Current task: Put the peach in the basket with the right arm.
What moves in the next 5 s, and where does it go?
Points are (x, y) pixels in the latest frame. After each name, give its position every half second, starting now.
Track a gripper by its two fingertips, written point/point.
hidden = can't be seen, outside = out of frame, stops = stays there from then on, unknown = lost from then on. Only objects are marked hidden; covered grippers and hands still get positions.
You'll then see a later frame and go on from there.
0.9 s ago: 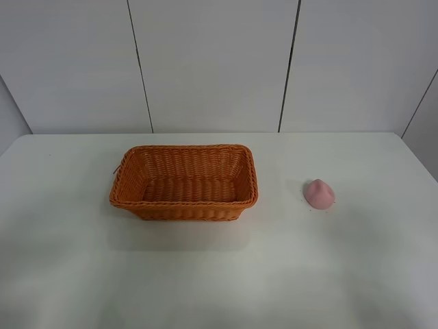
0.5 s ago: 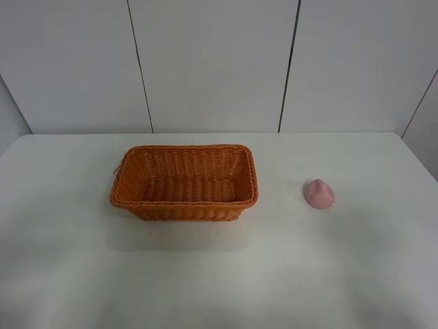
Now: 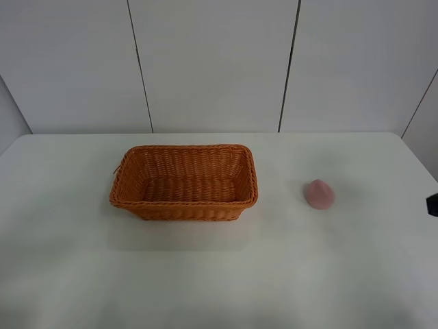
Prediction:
pink peach: (320, 195) (320, 195) (320, 195) (320, 195) (321, 194) (330, 158) (327, 124) (270, 119) (203, 149) (184, 173) (182, 189)
black robot gripper: (429, 211)/(437, 209) (356, 174)/(405, 170) (324, 183)/(367, 179) (306, 193)/(343, 189) (311, 194)/(330, 191) (324, 158)/(331, 154) (321, 126)/(328, 121) (264, 120)/(271, 114) (198, 149)/(205, 143) (171, 160)/(191, 150) (158, 153)/(196, 137)

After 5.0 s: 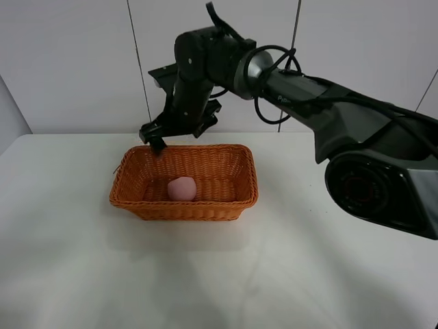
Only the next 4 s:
black robot gripper: (157, 153)/(196, 136) (190, 132)/(229, 119) (285, 110)/(324, 106) (309, 104)/(349, 103) (341, 138)/(378, 138) (381, 204)/(410, 204) (418, 261)/(437, 261) outside outside

